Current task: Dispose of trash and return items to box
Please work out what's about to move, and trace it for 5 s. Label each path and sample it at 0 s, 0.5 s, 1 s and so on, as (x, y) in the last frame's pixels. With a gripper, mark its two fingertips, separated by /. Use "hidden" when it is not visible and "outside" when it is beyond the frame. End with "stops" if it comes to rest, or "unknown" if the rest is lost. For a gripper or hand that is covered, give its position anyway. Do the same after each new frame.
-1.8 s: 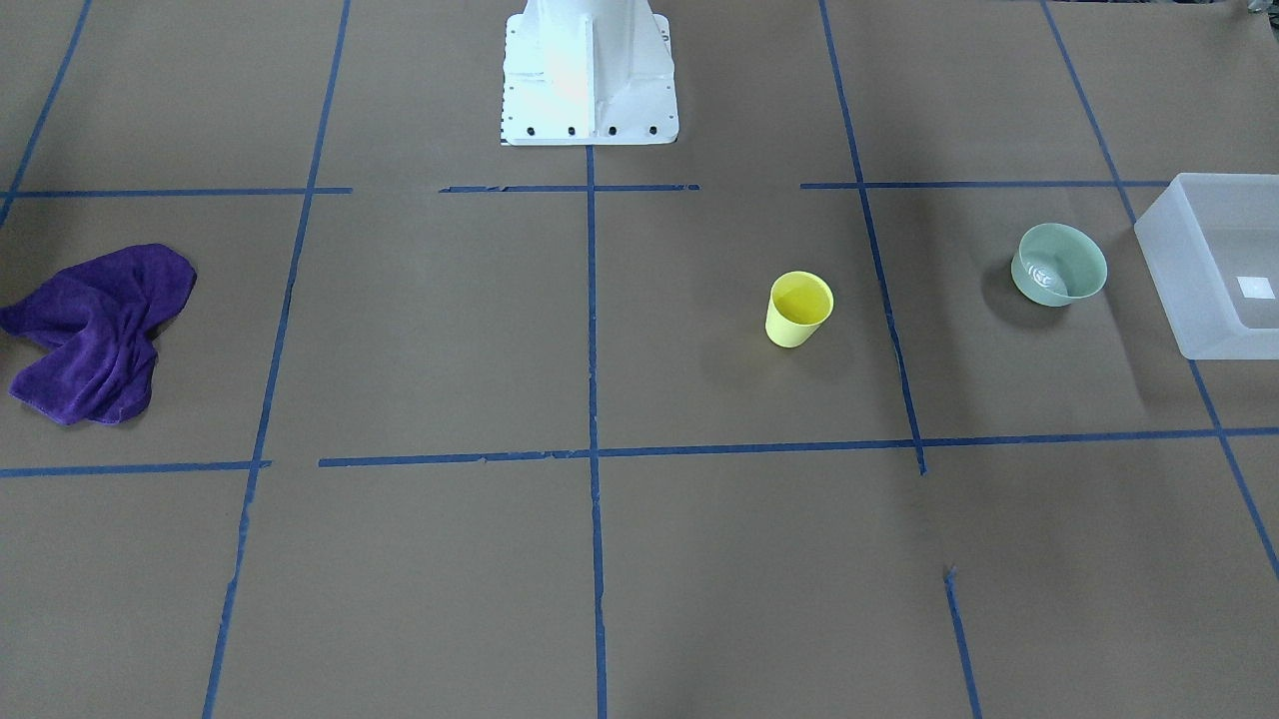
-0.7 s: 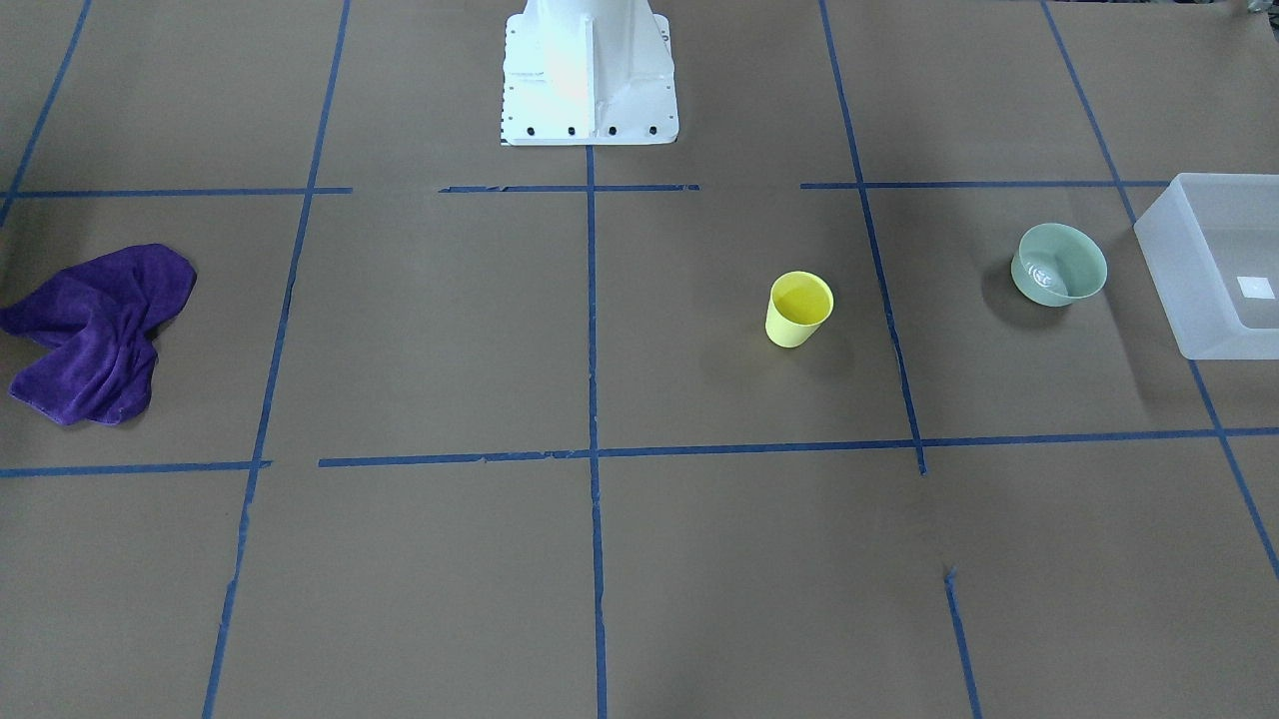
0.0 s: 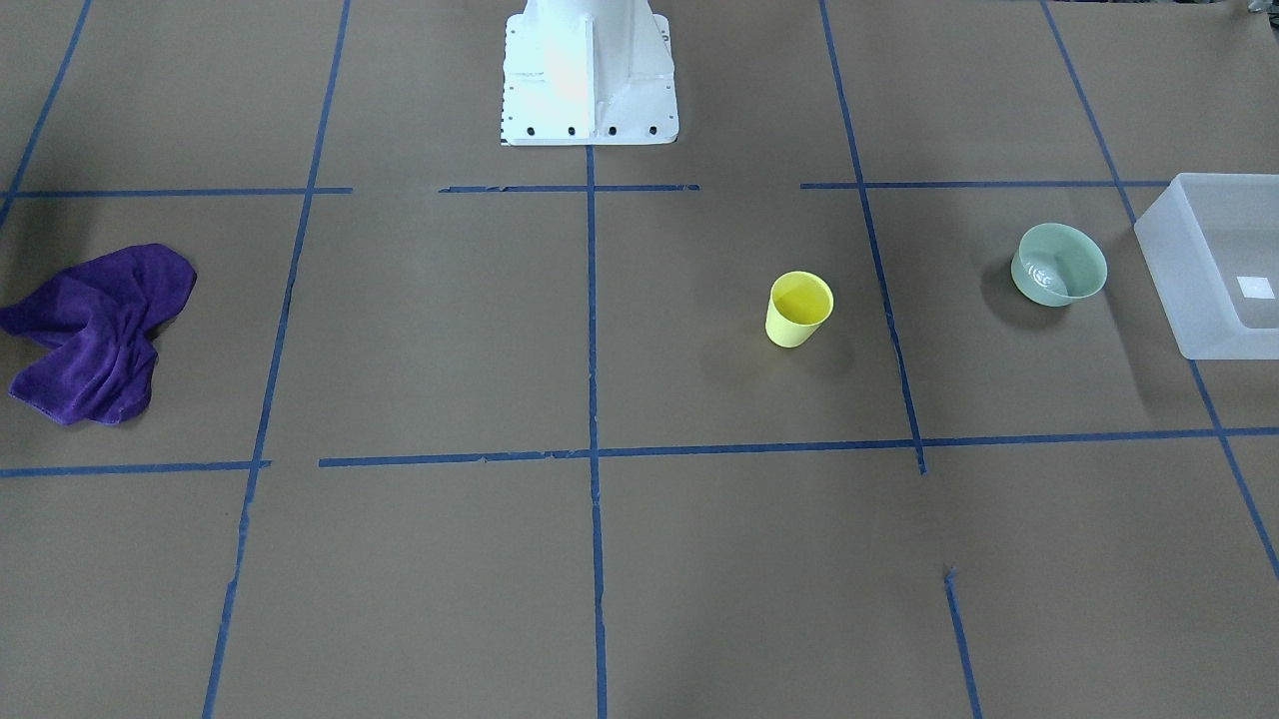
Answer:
yellow cup: (797, 310) (797, 310) (797, 310) (797, 310) (797, 310) (797, 310) (797, 310) (829, 308) (862, 307) (922, 303) (1076, 293)
robot's left gripper: outside (1262, 346)/(1165, 299) (1120, 331)/(1040, 284) (1121, 308)/(1046, 277) (1039, 301)/(968, 282) (902, 291)/(836, 285) (857, 291)/(802, 290) (839, 305)/(808, 306) (832, 304)/(830, 304) (975, 313)/(973, 313) (1206, 294)/(1203, 294)

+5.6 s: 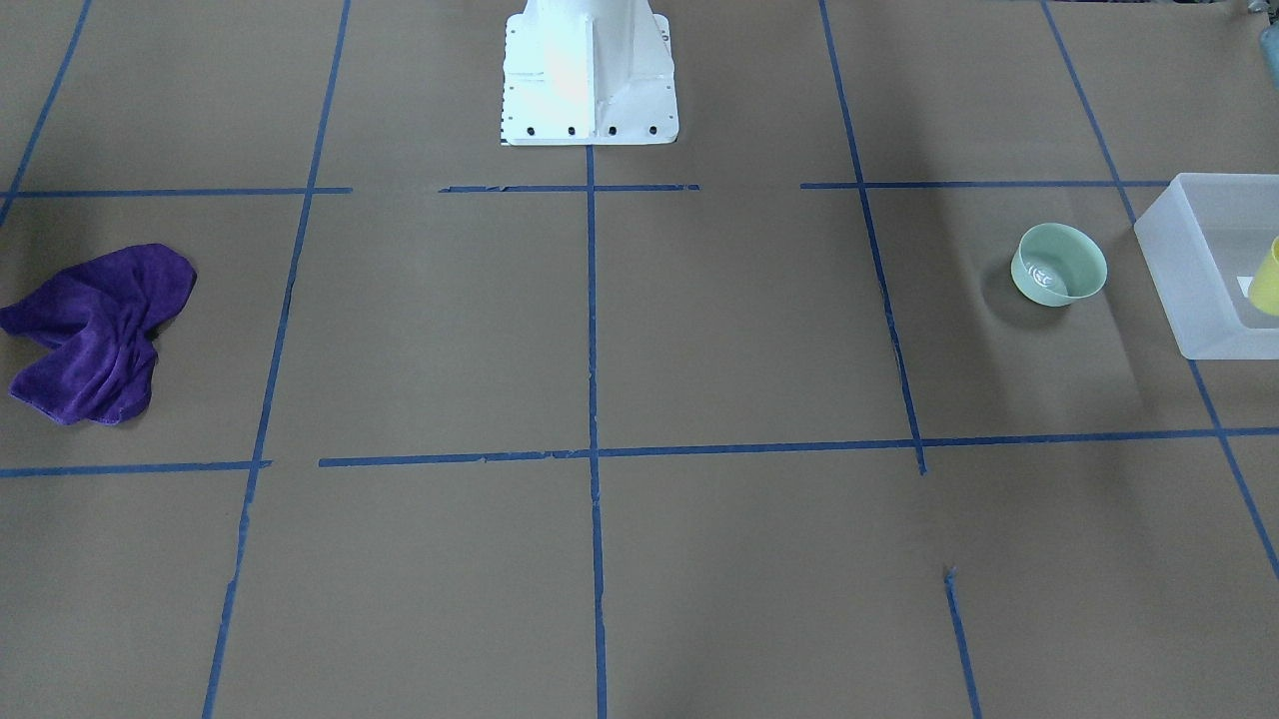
yellow cup: (1269, 280) (1268, 274) (1257, 268) (1236, 267) (1238, 282) stops
robot's left gripper: outside outside outside (1259, 277)/(1257, 276) (1266, 285)/(1239, 274) (1277, 293)/(1233, 274) outside/(1235, 247) outside outside stops
robot's right gripper: outside outside outside outside outside outside outside (0, 274)/outside (116, 292)/(41, 308) (115, 307)/(60, 321) (85, 323)/(81, 323)

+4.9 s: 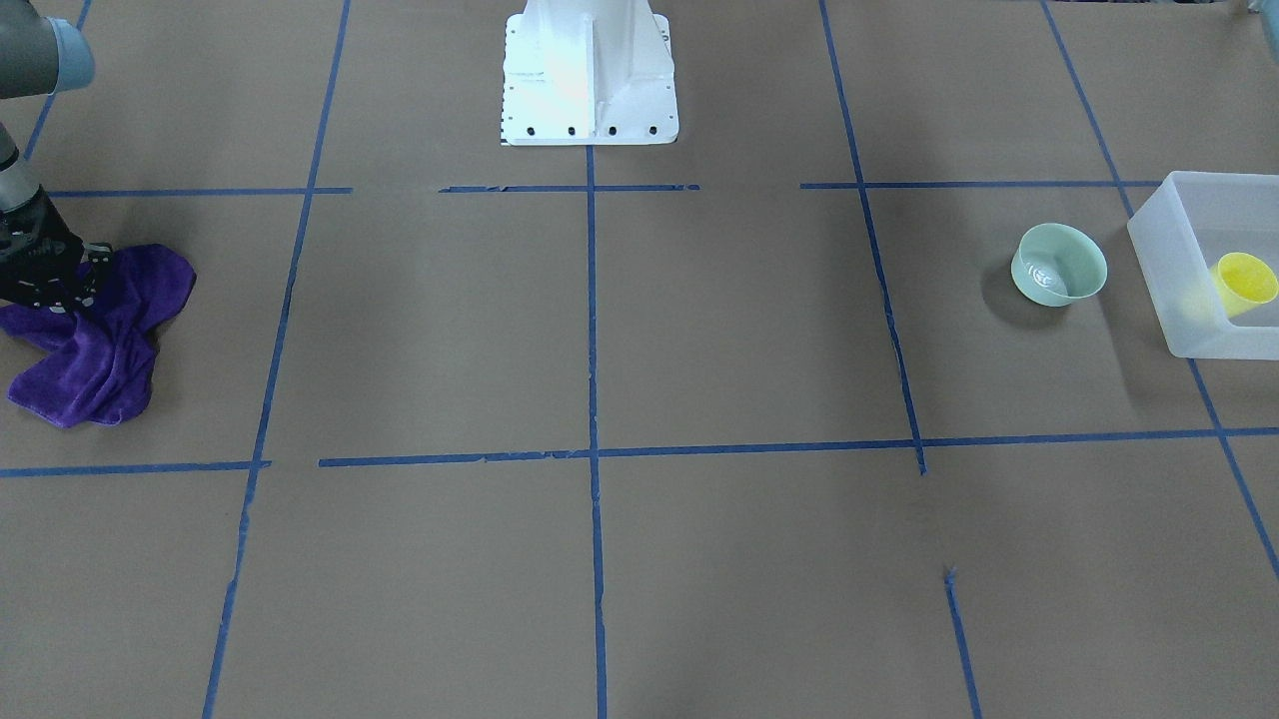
pale green bowl: (1057, 266) (1057, 266) (1057, 266) (1057, 266) (1057, 266) (1057, 266) (1057, 265) (1055, 264) (1053, 263) (1054, 258) (1068, 242)
robot's left gripper: outside outside outside outside outside outside/(1242, 242) (1223, 283)/(1145, 264) (1151, 290)/(1083, 271) (1123, 292)/(1065, 275) (1094, 291)/(1056, 279) (1055, 276)/(1054, 275)
robot's right gripper: (89, 321)/(82, 323) outside outside outside outside outside outside outside stops

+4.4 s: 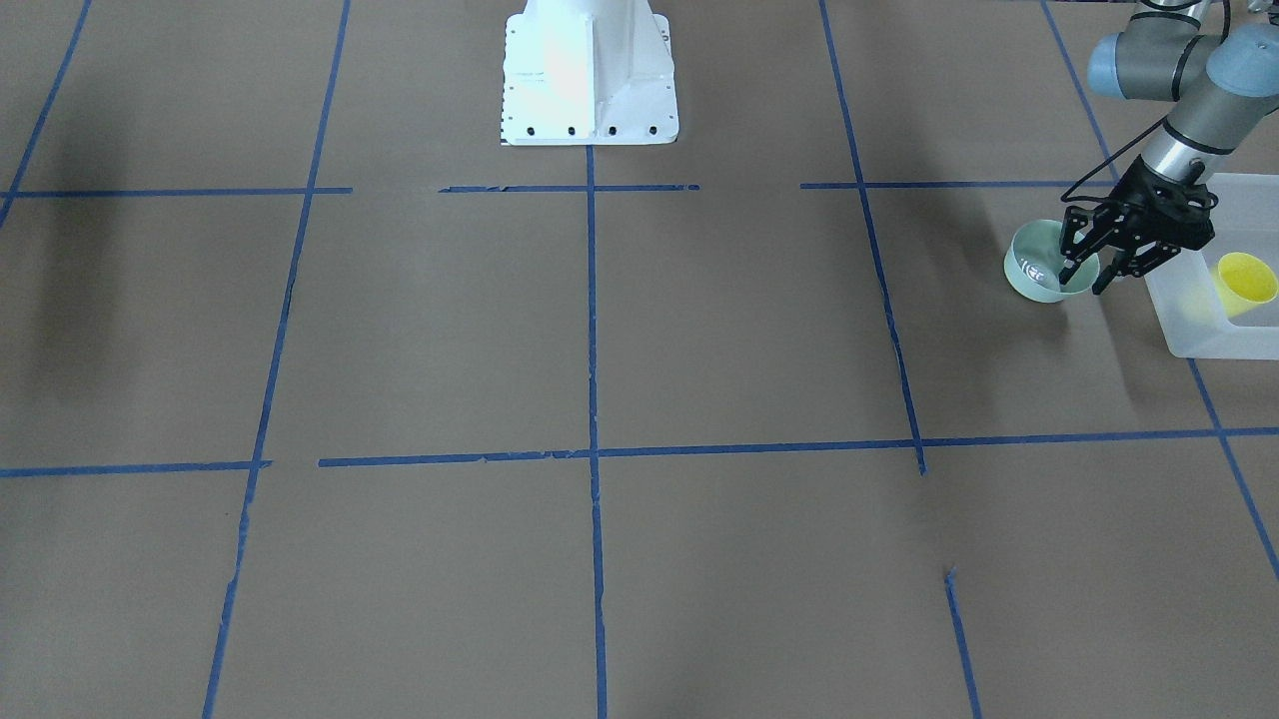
pale green bowl: (1051, 262) (1065, 245) (1079, 229) (1154, 221) (1240, 220) (1267, 220) (1268, 236) (1271, 264) (1274, 292) stops
robot's left gripper: (1097, 291)/(1058, 279) (1063, 282)/(1062, 282) (1079, 251)/(1078, 250) (1197, 244)/(1196, 243) outside outside outside outside outside outside outside

